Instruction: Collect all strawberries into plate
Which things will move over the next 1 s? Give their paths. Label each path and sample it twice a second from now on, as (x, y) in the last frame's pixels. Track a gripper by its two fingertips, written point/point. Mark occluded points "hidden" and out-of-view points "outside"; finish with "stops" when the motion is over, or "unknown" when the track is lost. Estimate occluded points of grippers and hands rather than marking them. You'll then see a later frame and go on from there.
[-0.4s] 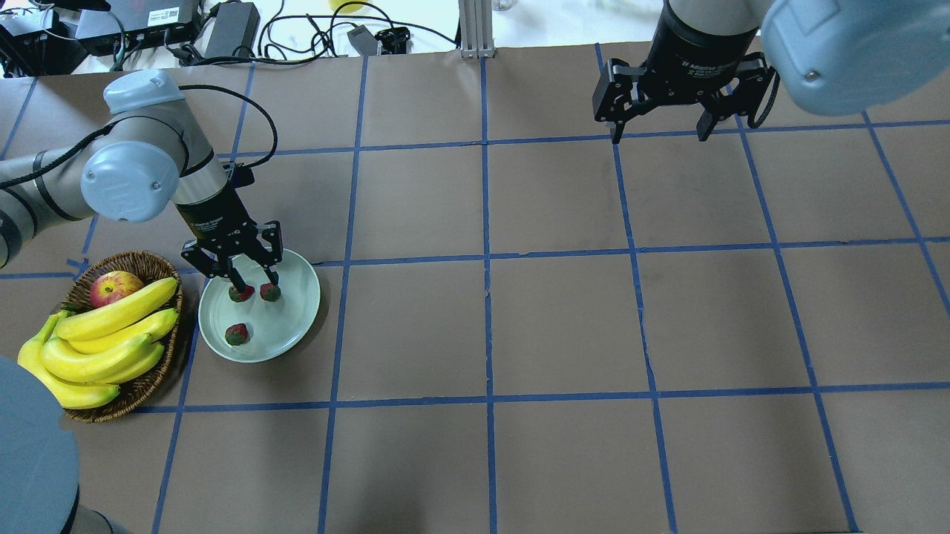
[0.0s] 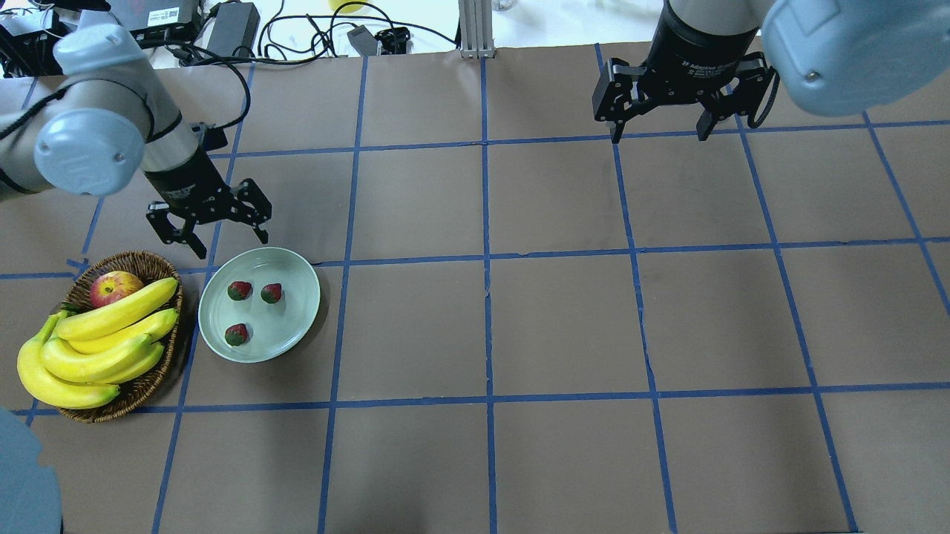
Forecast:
robot's left gripper: (209, 258)/(263, 244) (157, 183)/(225, 168) (178, 159)/(255, 149)

